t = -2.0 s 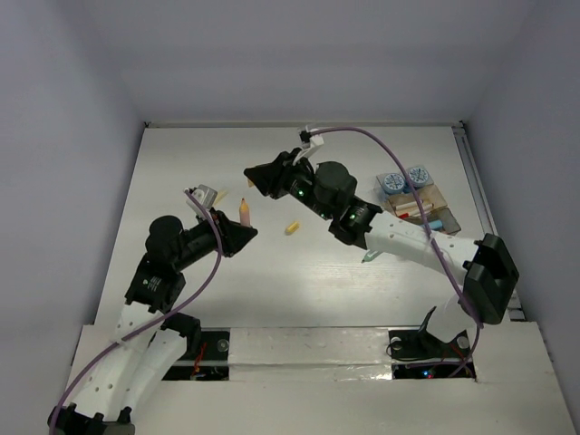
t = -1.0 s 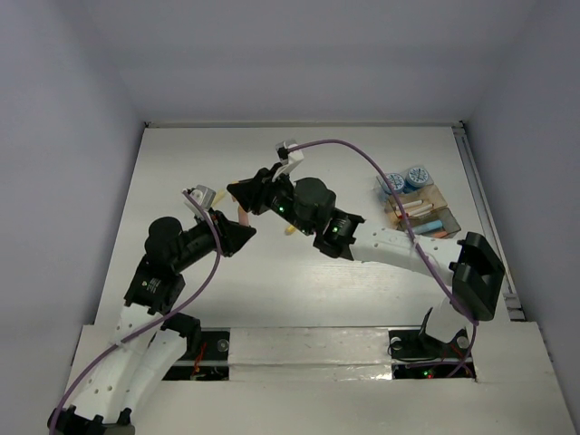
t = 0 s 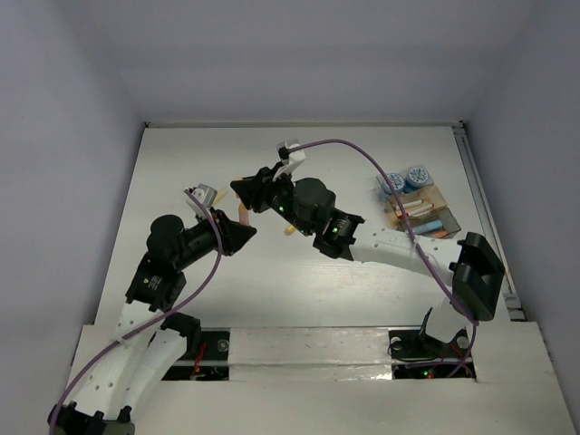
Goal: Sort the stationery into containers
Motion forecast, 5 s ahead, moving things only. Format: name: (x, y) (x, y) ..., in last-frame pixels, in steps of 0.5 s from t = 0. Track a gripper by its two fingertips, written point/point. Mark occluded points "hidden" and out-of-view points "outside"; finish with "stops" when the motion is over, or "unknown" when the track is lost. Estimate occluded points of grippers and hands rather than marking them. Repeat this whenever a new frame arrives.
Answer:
orange highlighter body: (244, 214) (241, 212) (239, 215) (240, 223) (247, 231) (249, 228) (273, 199) (355, 194) (403, 222) (421, 234) (422, 235)
orange highlighter cap: (237, 188) (237, 193) (236, 201) (238, 210) (250, 217) (252, 213) (277, 180) (361, 177) hidden hidden (436, 230)
left gripper: (252, 227)/(257, 230) (250, 226)/(255, 229) (248, 230)/(254, 233) (248, 238)/(253, 242) (252, 245)/(257, 249) (251, 243)/(257, 248) (241, 227)/(258, 238) (239, 224)/(262, 242) (245, 230)/(267, 254) (247, 234)/(269, 259) (244, 231)/(268, 253)
right gripper: (230, 184)/(235, 182) (229, 190)/(234, 188) (229, 198)/(233, 195) (231, 207)/(236, 204) (244, 214)/(248, 212) (245, 213)/(250, 210) (271, 179)/(276, 176) (360, 176)/(365, 174) (411, 216)/(414, 211) (429, 232)/(431, 225) (419, 200)/(448, 179)

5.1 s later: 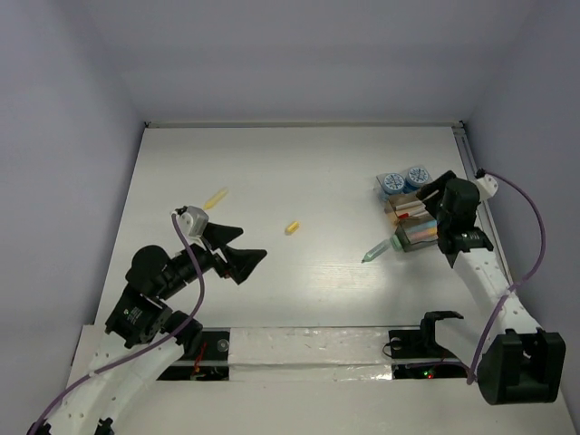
yellow highlighter body: (216, 198) (216, 198) hidden (216, 198) (218, 198) (232, 198) (246, 198) (256, 200) (254, 198) (254, 200) (268, 195)
left gripper: (243, 230)/(267, 252) (238, 193)/(257, 215) (235, 181)/(253, 184) (224, 194)/(246, 197) (218, 191)/(238, 195) (231, 189)/(245, 193) (244, 187)/(252, 190) (254, 188)/(258, 190) (251, 187)/(255, 190) (252, 192)/(256, 195) (250, 197)/(257, 200)
right gripper: (417, 195)/(450, 171) (340, 215)/(371, 193) (324, 249)/(349, 228) (327, 251)/(339, 241) (325, 252)/(336, 241) (317, 246)/(328, 234) (310, 240)/(321, 228) (294, 231)/(307, 217) (261, 225)/(275, 206) (253, 215)/(263, 201) (268, 206)/(276, 199)

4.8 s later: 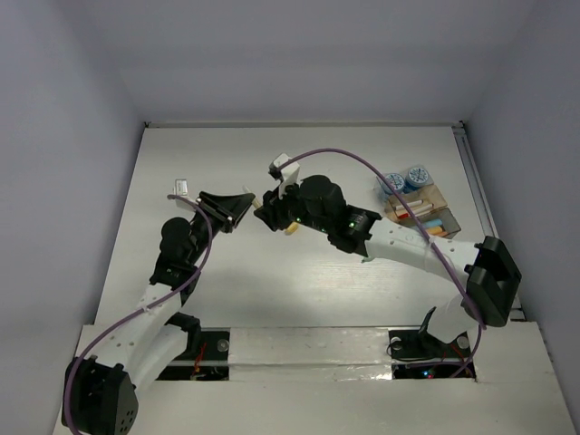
yellow highlighter body: (255, 200) (289, 186) (289, 213) (282, 250) (275, 282) (275, 282) (274, 265) (270, 236) (265, 220) stops
left gripper: (252, 193)/(256, 196) (246, 203)/(259, 206) (251, 227)/(263, 234) (258, 254)/(266, 267) (264, 278)/(268, 296) (263, 282)/(270, 294) (264, 272)/(270, 278) (264, 248)/(268, 253) (263, 233)/(266, 237) (264, 234)/(268, 237) (267, 237)/(271, 242)
right gripper: (254, 213)/(263, 204) (291, 196)/(297, 191) (294, 221)/(297, 215) (288, 255)/(289, 249) (283, 285)/(282, 278) (281, 284)/(280, 277) (280, 272)/(281, 255) (273, 253)/(279, 231) (262, 237)/(274, 218) (258, 226)/(270, 216) (258, 230)/(267, 221)

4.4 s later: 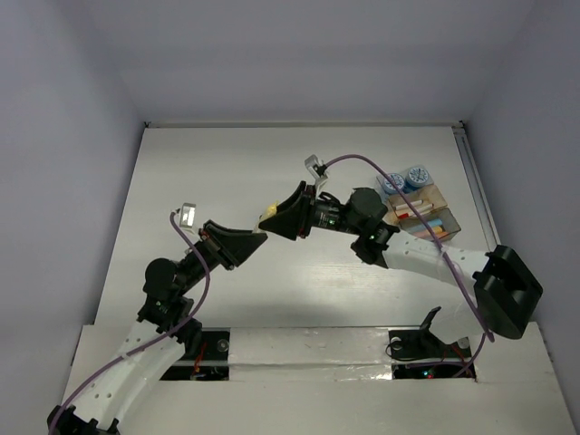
yellow highlighter body: (266, 219) (264, 222) (263, 225) (262, 227) (264, 227) (256, 221) (248, 216) (245, 216) stops
left gripper: (264, 233)/(267, 237) (266, 236)/(270, 241) (269, 239)/(274, 245) (271, 242)/(276, 249) (271, 243)/(275, 249) (262, 237)/(266, 242) (254, 232)/(259, 235) (252, 231)/(256, 234) stops
right gripper: (258, 226)/(271, 215) (258, 229)/(268, 220) (257, 232)/(264, 225) (257, 236)/(261, 229) (262, 238)/(267, 227) (278, 232)/(286, 219) (289, 231)/(301, 221) (268, 242)/(292, 237) (260, 238)/(283, 233) (270, 244)/(287, 239) (281, 241)/(295, 236)

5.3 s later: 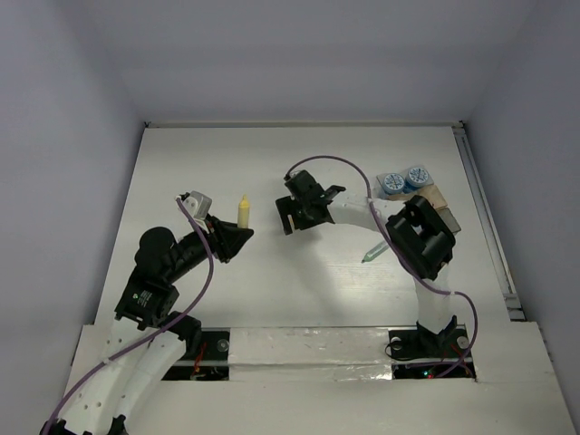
yellow highlighter body: (243, 214) (243, 214) (243, 214) (243, 214) (243, 214) (243, 215) (242, 215) (245, 215) (254, 213) (259, 210) (261, 210)
yellow highlighter cap: (292, 223) (290, 222) (289, 220) (287, 219) (288, 219) (290, 218) (295, 216) (305, 210) (281, 175) (277, 163) (266, 169)
left gripper: (250, 228)/(254, 232) (250, 228)/(254, 232) (250, 228)/(254, 232) (250, 228)/(254, 232) (250, 229)/(254, 232) (250, 229)/(254, 232) (249, 229)/(253, 233) (252, 229)/(256, 233) (262, 227)/(266, 232) (266, 223)/(271, 230) (268, 224)/(272, 231)
right gripper: (286, 235)/(300, 230) (283, 231)/(298, 228) (280, 228)/(295, 225) (278, 225)/(294, 222) (279, 222)/(293, 219) (281, 220)/(293, 215) (286, 219)/(298, 213) (298, 209)/(307, 207) (276, 173)/(282, 170) (275, 161)/(282, 157) (264, 166)/(270, 162)

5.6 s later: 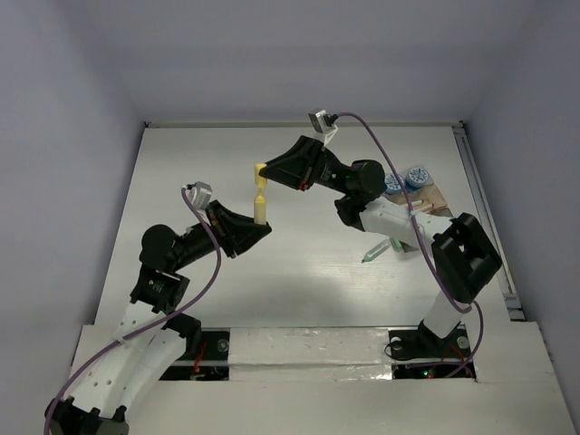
yellow highlighter body: (260, 208) (260, 208) (259, 208) (261, 207) (262, 205) (264, 209) (268, 215) (272, 214) (273, 210) (325, 201) (385, 193)
yellow highlighter cap: (260, 175) (257, 180) (258, 184) (261, 186) (265, 187) (266, 192) (271, 198) (276, 198) (279, 192) (334, 183) (399, 179)
left gripper: (267, 223)/(272, 229) (267, 223)/(272, 229) (266, 222)/(271, 229) (266, 222)/(271, 229) (267, 221)/(271, 228) (270, 225)/(274, 232) (273, 231)/(276, 239) (275, 232)/(278, 239) (270, 224)/(278, 237) (256, 223)/(273, 243) (247, 228)/(268, 252)
right gripper: (259, 173)/(266, 168) (256, 178)/(262, 173) (256, 183)/(262, 178) (259, 185)/(265, 179) (263, 186)/(269, 180) (264, 191)/(271, 185) (268, 198)/(275, 192) (273, 198)/(281, 193) (275, 192)/(283, 187) (331, 181)/(338, 180) (396, 176)/(403, 178)

